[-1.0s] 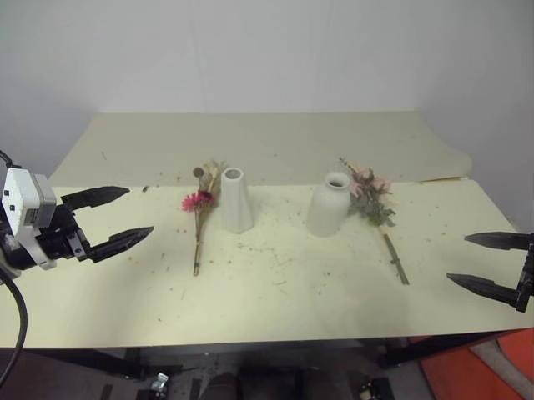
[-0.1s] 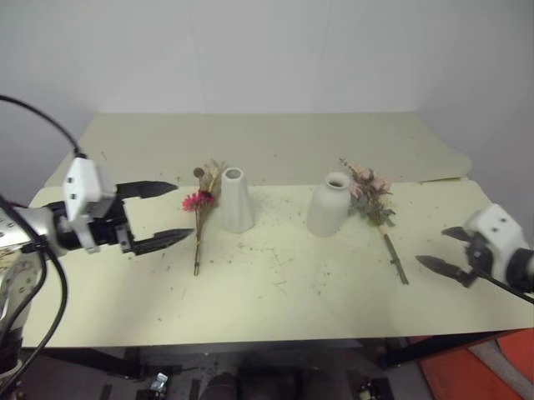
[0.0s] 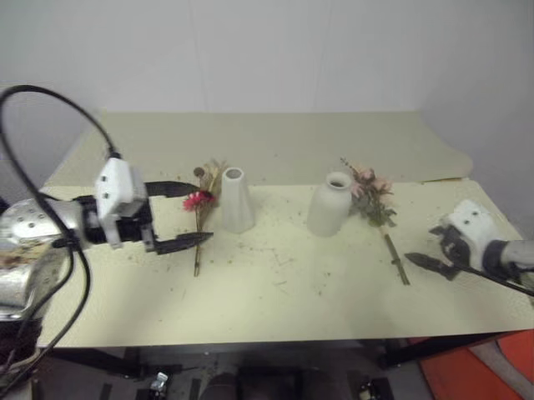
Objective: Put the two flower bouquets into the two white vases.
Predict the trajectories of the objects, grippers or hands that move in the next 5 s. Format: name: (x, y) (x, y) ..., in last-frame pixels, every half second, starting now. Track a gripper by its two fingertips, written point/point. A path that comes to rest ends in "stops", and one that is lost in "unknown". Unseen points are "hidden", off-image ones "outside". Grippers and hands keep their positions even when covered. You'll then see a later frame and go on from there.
pink rose bouquet: (373, 208) (373, 208) (369, 209) (414, 107) (416, 38) (380, 48) (357, 68) (341, 90) (333, 108) (331, 121) (333, 124)
left gripper: (199, 188)/(214, 234) (234, 190)/(243, 234) (244, 196)/(253, 238) (233, 194)/(244, 235) (211, 188)/(225, 229) (206, 186)/(224, 226) (204, 190)/(221, 228) (201, 187)/(219, 226) (201, 183)/(219, 222) (194, 186)/(214, 225) (155, 227)/(192, 236)
right gripper: (429, 231)/(405, 255) (395, 211)/(378, 241) (380, 203)/(375, 232) (416, 138)/(414, 146) (397, 59)/(393, 62) (358, 103)/(353, 104) (343, 120)/(337, 120) (335, 145)/(326, 145) (340, 149)/(318, 155) (352, 165)/(324, 180) (365, 190)/(343, 219)

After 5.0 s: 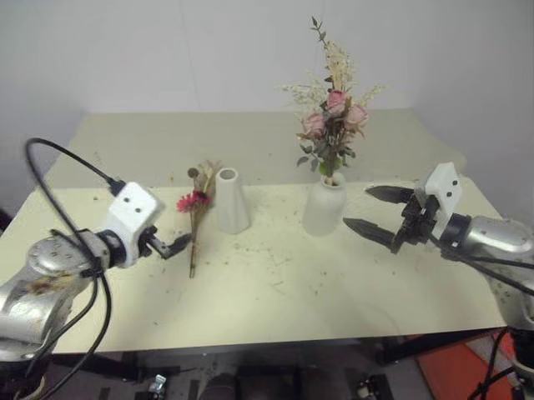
pink rose bouquet: (333, 124) (337, 123) (341, 123) stops
dried bouquet with red flower: (197, 208) (200, 207) (199, 204) (177, 138) (144, 47) (166, 50) (194, 60) (203, 73) (219, 92) (223, 100) (229, 119)
left gripper: (155, 227)/(192, 236) (180, 227)/(212, 238) (194, 227)/(201, 231) (179, 164)/(185, 166) (166, 76)/(170, 75) (191, 77)/(195, 76) (215, 94)/(220, 93) (222, 107)/(226, 107) (234, 132)/(239, 132) (233, 142)/(238, 143) (216, 156)/(231, 169)
right gripper: (365, 190)/(343, 219) (351, 199)/(333, 232) (355, 208)/(335, 240) (358, 211)/(338, 242) (363, 217)/(341, 246) (367, 223)/(342, 252) (372, 220)/(345, 249) stops

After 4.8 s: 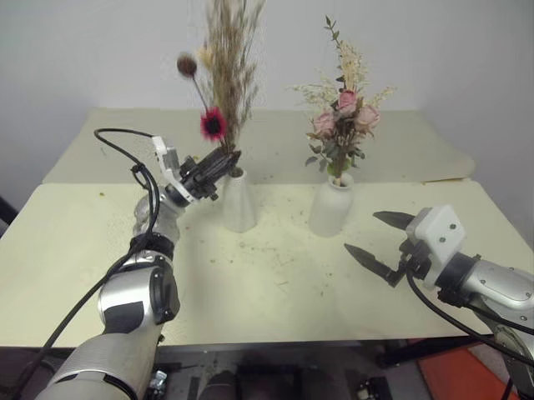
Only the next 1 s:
dried bouquet with red flower: (227, 112) (232, 129) (232, 129)
left gripper: (225, 147)/(241, 152) (201, 169)/(217, 194) (135, 179)/(157, 215)
right gripper: (372, 214)/(344, 244) (371, 218)/(344, 247) (421, 221)/(396, 253)

